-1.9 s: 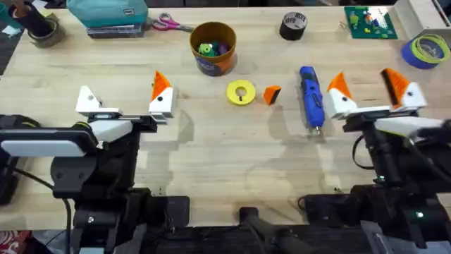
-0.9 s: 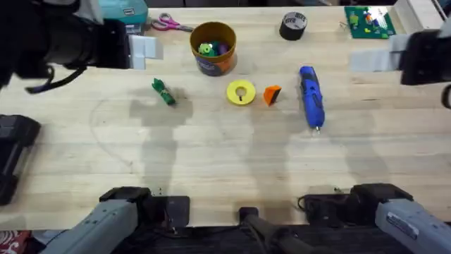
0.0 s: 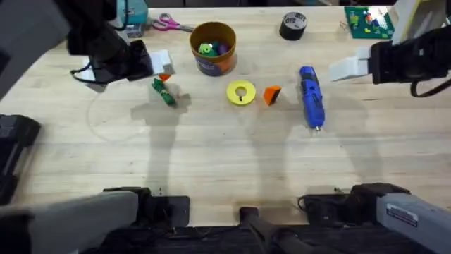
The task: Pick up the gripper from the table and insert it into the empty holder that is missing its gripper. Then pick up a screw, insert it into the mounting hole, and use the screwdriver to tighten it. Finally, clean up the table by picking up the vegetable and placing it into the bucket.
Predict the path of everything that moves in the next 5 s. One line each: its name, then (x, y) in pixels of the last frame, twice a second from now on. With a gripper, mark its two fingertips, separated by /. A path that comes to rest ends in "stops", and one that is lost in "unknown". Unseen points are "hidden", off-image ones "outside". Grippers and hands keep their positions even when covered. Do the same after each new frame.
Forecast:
robot's left gripper: (127, 89)/(162, 78) (145, 94)/(169, 76) (152, 99)/(170, 86) (161, 93)/(161, 93) (153, 78)/(153, 78) (132, 62)/(132, 62) (127, 59)/(127, 59) (108, 66)/(146, 47) (111, 42)/(155, 42) (111, 35)/(155, 38) (118, 38)/(159, 41)

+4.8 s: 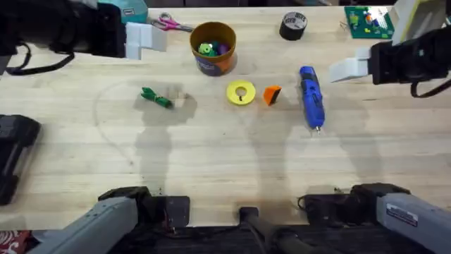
robot's left gripper: (115, 38)/(158, 41) (116, 46)/(160, 51) (145, 56)/(184, 70) (147, 63)/(188, 83) (167, 71)/(205, 98) (214, 105)/(234, 150) (219, 120)/(234, 159) stops

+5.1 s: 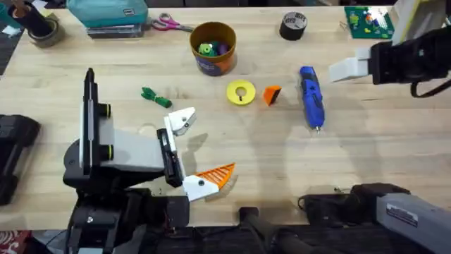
orange gripper finger: (272, 95) (272, 95) (272, 95) (272, 95) (272, 95) (272, 95) (271, 95) (272, 94) (276, 80) (273, 55) (257, 38)
robot's right gripper: (333, 78)/(373, 76) (311, 77)/(349, 73) (276, 65)/(313, 59) (269, 80)/(302, 71) (262, 89)/(293, 80) (260, 93)/(289, 85) (263, 97)/(284, 90) (273, 92)/(273, 92) (280, 79)/(280, 79) (278, 51)/(278, 51) (256, 40)/(256, 40)

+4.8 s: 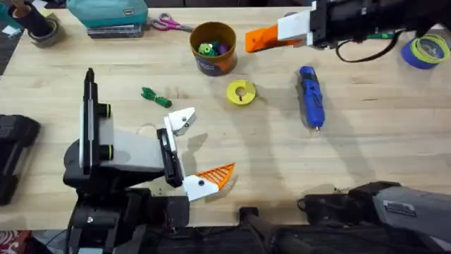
orange gripper finger: (261, 40) (249, 35) (238, 64) (230, 102) (224, 123) (220, 127) (213, 128) (208, 130) stops
robot's right gripper: (265, 40)/(265, 40) (251, 33)/(251, 33) (247, 69)/(247, 69) (242, 89)/(242, 89) (233, 129)/(233, 129) (231, 126)/(231, 126) (221, 128)/(221, 128) (216, 131)/(216, 131) stops

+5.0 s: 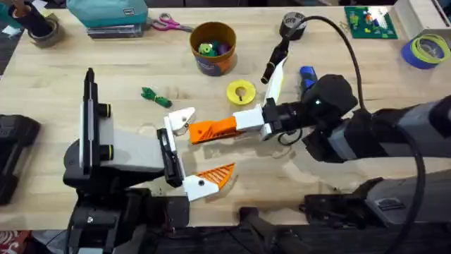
orange gripper finger: (206, 131) (205, 131) (205, 130) (205, 130) (205, 129) (200, 127) (196, 123) (193, 121) stops
robot's right gripper: (213, 132)/(213, 132) (213, 130)/(213, 130) (213, 130)/(213, 130) (212, 130)/(212, 130) (212, 129)/(212, 129) (206, 128)/(206, 128) (200, 123)/(200, 123) (197, 119)/(197, 119) stops

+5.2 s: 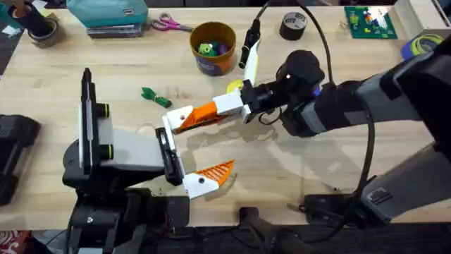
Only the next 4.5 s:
robot's right gripper: (196, 119)/(196, 119) (195, 115)/(197, 123) (195, 112)/(198, 124) (222, 85)/(223, 104) (281, 63)/(276, 88) (295, 76)/(318, 83) (283, 98)/(315, 86) (276, 95)/(309, 82) (258, 99)/(288, 82) (245, 93)/(275, 76)

